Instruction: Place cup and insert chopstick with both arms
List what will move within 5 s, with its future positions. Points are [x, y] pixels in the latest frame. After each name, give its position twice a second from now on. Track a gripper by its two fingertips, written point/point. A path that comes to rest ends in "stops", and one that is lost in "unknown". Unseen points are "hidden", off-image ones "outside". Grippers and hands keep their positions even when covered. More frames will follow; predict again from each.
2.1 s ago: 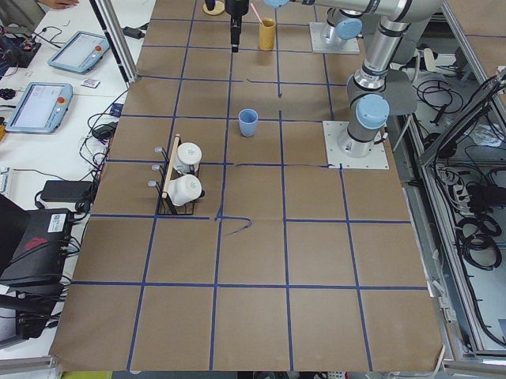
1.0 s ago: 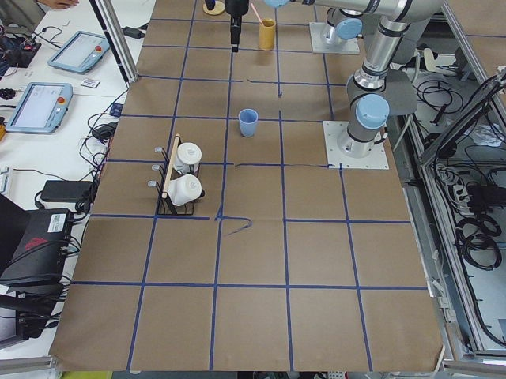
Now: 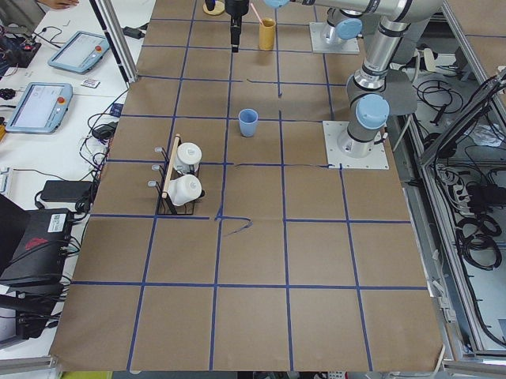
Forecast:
light blue cup: [248, 122] [248, 122] [248, 122] [248, 122] [248, 122] [248, 122] [246, 122] [244, 121] [234, 101] [219, 83] [211, 75]
robot's left gripper: [235, 53]/[236, 37] [235, 53]/[236, 37] [235, 53]/[236, 37] [238, 62]/[239, 46] [245, 95]/[245, 79] [249, 117]/[249, 102] [248, 119]/[248, 110] [244, 113]/[244, 113] [234, 96]/[234, 95] [222, 75]/[222, 74] [207, 65]/[207, 64]
robot's right gripper: outside outside outside outside outside [250, 4]/outside [254, 12]/[255, 2] [254, 13]/[254, 6] stops

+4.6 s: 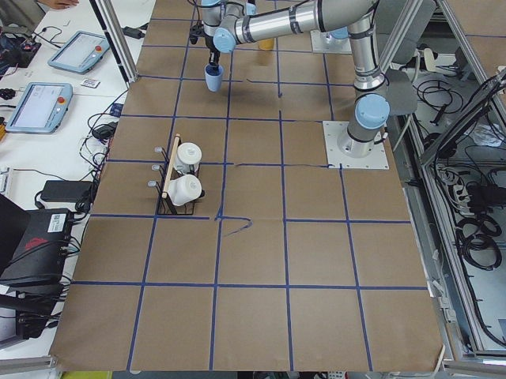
light blue cup: [214, 78] [210, 74] [206, 70] stops
pink chopstick: hidden hidden hidden hidden hidden hidden hidden [200, 30] [204, 40] [206, 47] [207, 52]
robot's left gripper: [217, 71]/[217, 71] [206, 64]/[206, 63] [207, 63]/[208, 59] [202, 58]/[207, 45] [217, 48]/[220, 33] [240, 51]/[239, 36] [238, 53]/[236, 36] [234, 54]/[232, 37] stops
robot's right gripper: [253, 13]/[254, 9] [254, 12]/[254, 10] [253, 11]/[253, 9] [249, 4]/[249, 3] outside outside outside [195, 9]/[195, 8] [199, 19]/[200, 18] [202, 29]/[202, 28] [201, 35]/[201, 34]

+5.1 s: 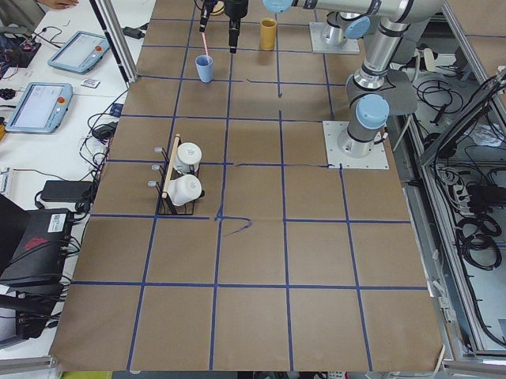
robot's right gripper: [201, 35]/[201, 34] [198, 25]/[200, 17] outside outside outside outside outside outside outside stops

